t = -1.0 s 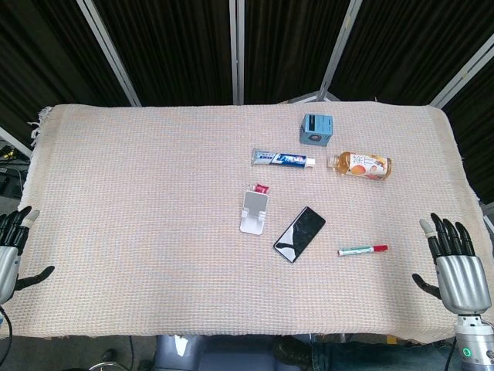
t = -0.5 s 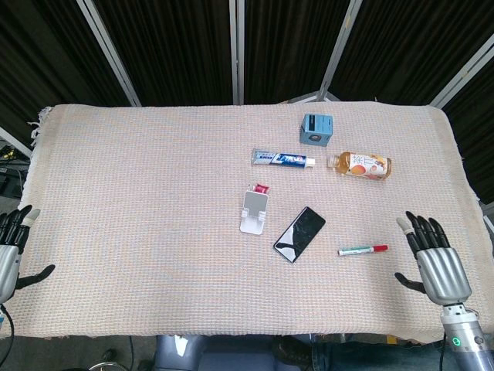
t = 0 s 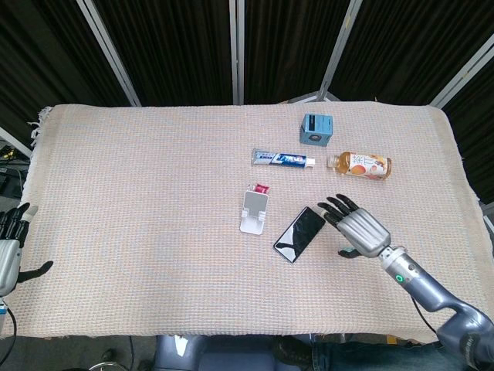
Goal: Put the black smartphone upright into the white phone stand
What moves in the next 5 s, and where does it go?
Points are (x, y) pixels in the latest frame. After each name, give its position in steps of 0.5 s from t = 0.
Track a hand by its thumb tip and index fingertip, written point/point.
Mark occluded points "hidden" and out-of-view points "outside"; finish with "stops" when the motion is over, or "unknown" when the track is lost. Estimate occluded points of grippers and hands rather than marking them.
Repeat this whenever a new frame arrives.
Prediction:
black smartphone: (299, 234) (299, 234) (299, 234) (301, 236) (305, 236) (302, 218) (279, 181) (265, 187) (259, 194) stops
right robot hand: (340, 253)/(321, 214) (319, 253)/(283, 223) (320, 252)/(284, 228) (315, 247)/(285, 230) (316, 246)/(289, 231) (312, 231)/(282, 218) (293, 189)/(254, 189) (279, 189)/(245, 186) (275, 195)/(239, 192) stops

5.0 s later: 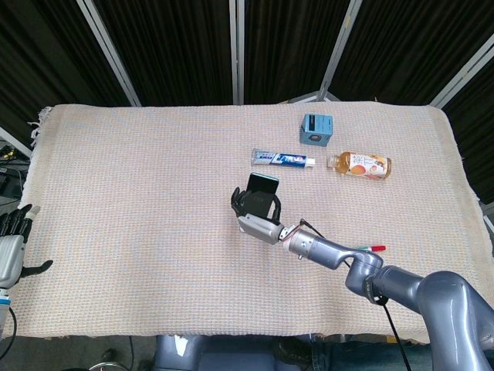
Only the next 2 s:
right robot hand: (275, 196)/(239, 195) (276, 196)/(240, 194) (270, 197)/(235, 196) (275, 194)/(235, 197) (318, 201)/(284, 179)

